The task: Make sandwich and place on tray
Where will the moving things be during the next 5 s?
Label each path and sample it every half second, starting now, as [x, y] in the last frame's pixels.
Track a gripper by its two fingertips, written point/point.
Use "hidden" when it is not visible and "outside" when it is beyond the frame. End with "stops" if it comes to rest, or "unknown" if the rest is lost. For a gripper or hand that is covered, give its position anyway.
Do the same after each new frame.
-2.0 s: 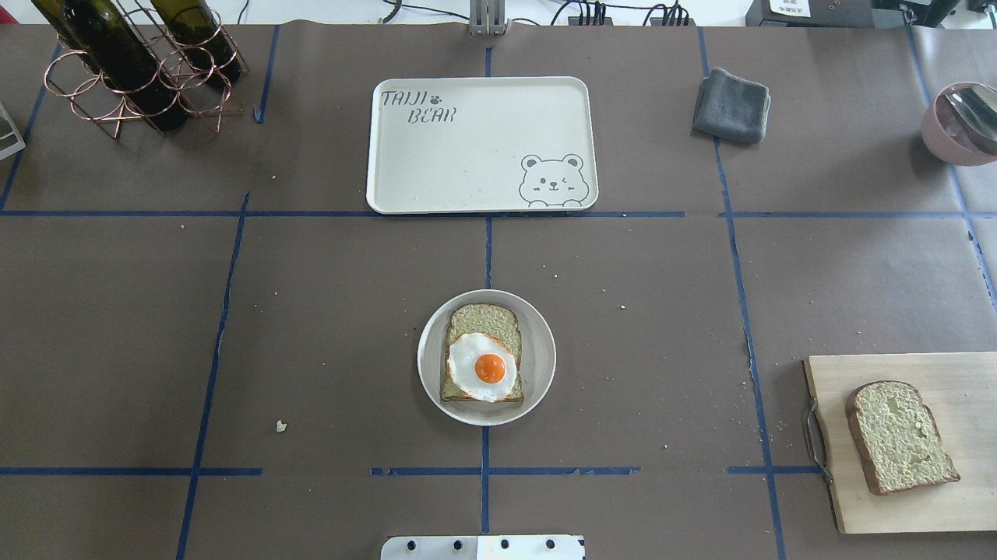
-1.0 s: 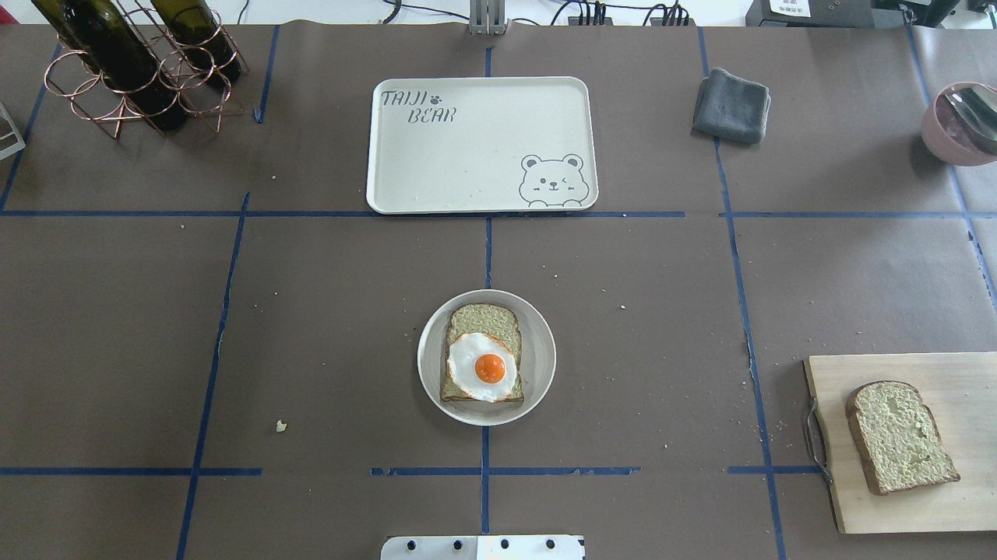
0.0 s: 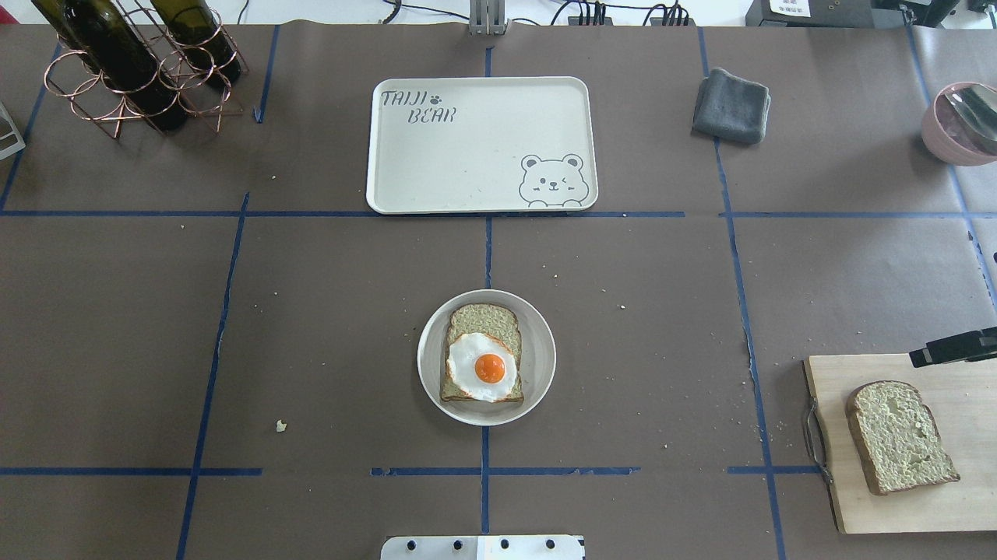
plain bread slice: [900, 439] [900, 439] [900, 439] [900, 439] [900, 439] [900, 439] [888, 435] [859, 432] [749, 368] [634, 351] [518, 338]
robot's right gripper: [918, 357]/[965, 351] [914, 397]/[959, 397] [916, 414]/[953, 416] [917, 420]/[951, 421] [915, 425]/[945, 425] [921, 427]/[931, 427] [916, 424]/[921, 424] [891, 422]/[895, 422] [784, 364]/[788, 365] [618, 310]/[622, 311] [526, 320]/[530, 321]

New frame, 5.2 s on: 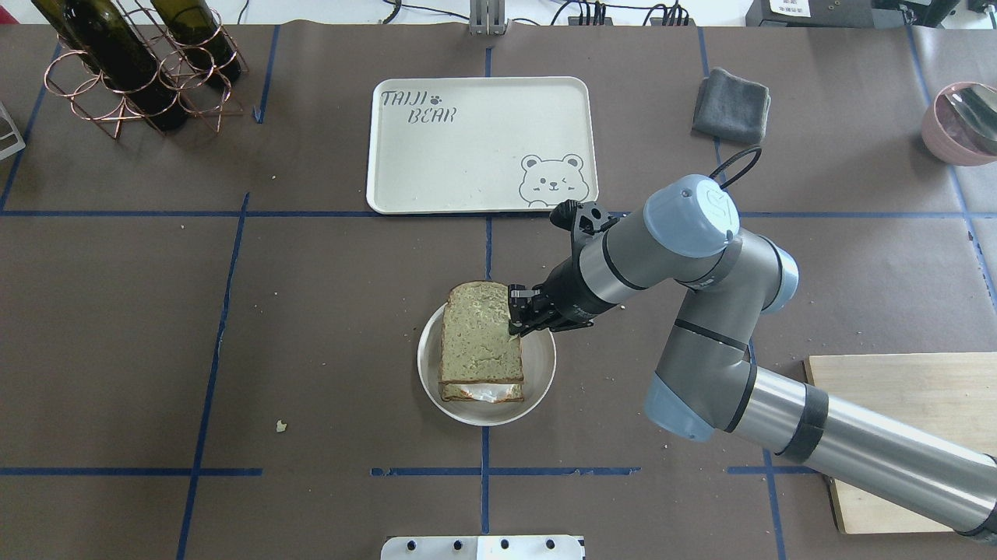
robot's left gripper: outside outside outside outside outside outside [144, 299]/[188, 294] [314, 366]/[354, 356] [376, 366]/[410, 358] [395, 370]/[425, 364] [410, 376]/[428, 372]
robot's right gripper: [514, 329]/[519, 330] [510, 340]/[514, 341] [510, 345]/[514, 346] [513, 348]/[518, 349] [501, 336]/[538, 346] [572, 288]/[625, 309] [662, 274]/[715, 296] [705, 270]/[758, 289] stops

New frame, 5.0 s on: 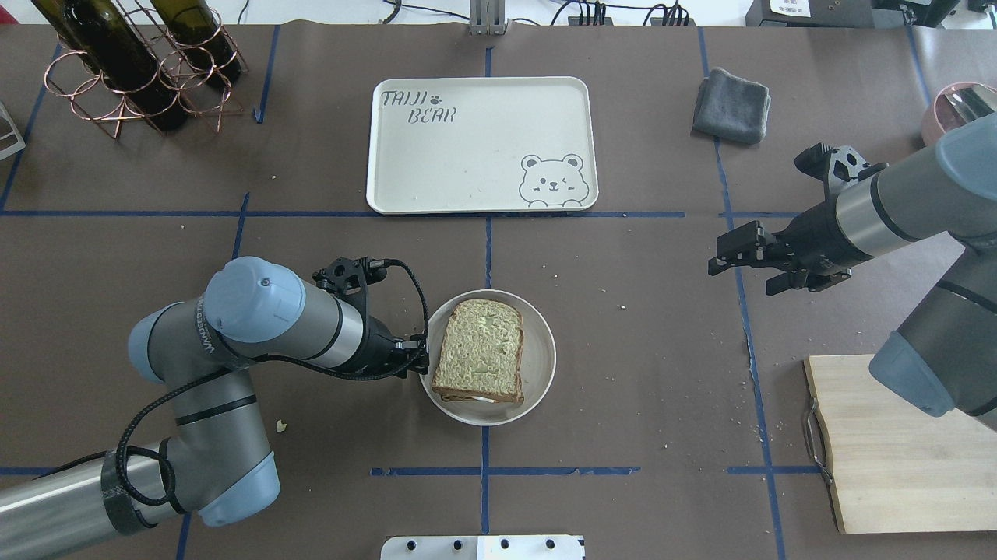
plain bread slice: [480, 350] [480, 350] [480, 350] [480, 350] [484, 342] [494, 322] [494, 206] [492, 138] [489, 124] stops
round white plate: [486, 358] [486, 358] [486, 358] [486, 358] [489, 350] [498, 330] [497, 215] [494, 146] [491, 131] stops
bread slice: [483, 355] [483, 355] [483, 355] [483, 355] [486, 348] [495, 332] [497, 220] [495, 152] [492, 137] stops
fried egg: [483, 367] [483, 367] [483, 367] [483, 367] [486, 360] [495, 341] [502, 223] [501, 150] [498, 136] stops
robot's left gripper: [410, 376]/[428, 373] [419, 378]/[433, 375] [423, 377]/[433, 375] [426, 377]/[432, 375] [428, 376]/[433, 375] [441, 338]/[444, 337] [453, 251]/[454, 249] [461, 188]/[463, 186] [465, 178]/[466, 175] [455, 187]/[463, 174] [370, 223]/[388, 207]
robot's right gripper: [711, 270]/[764, 288] [711, 270]/[764, 289] [712, 270]/[764, 289] [712, 271]/[765, 289] [712, 270]/[765, 289] [713, 270]/[766, 289] [724, 259]/[777, 279] [739, 236]/[792, 257] [740, 236]/[793, 257] [739, 236]/[792, 257] [794, 192]/[847, 217]

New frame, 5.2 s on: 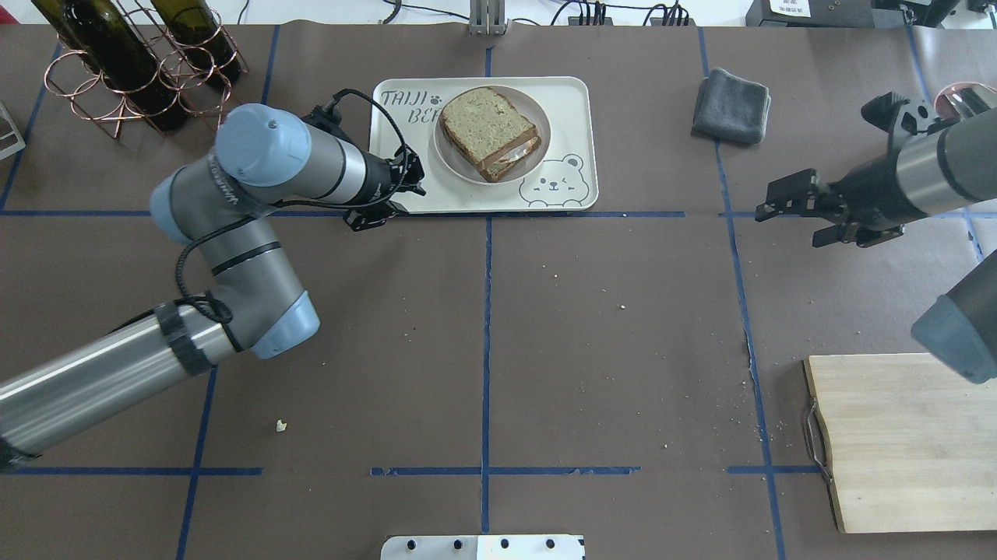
robot's left gripper: [313, 241]/[334, 228] [56, 241]/[88, 246] outside outside outside outside outside outside outside outside outside
robot's right gripper: [846, 168]/[899, 194] outside outside outside outside outside outside outside outside outside outside

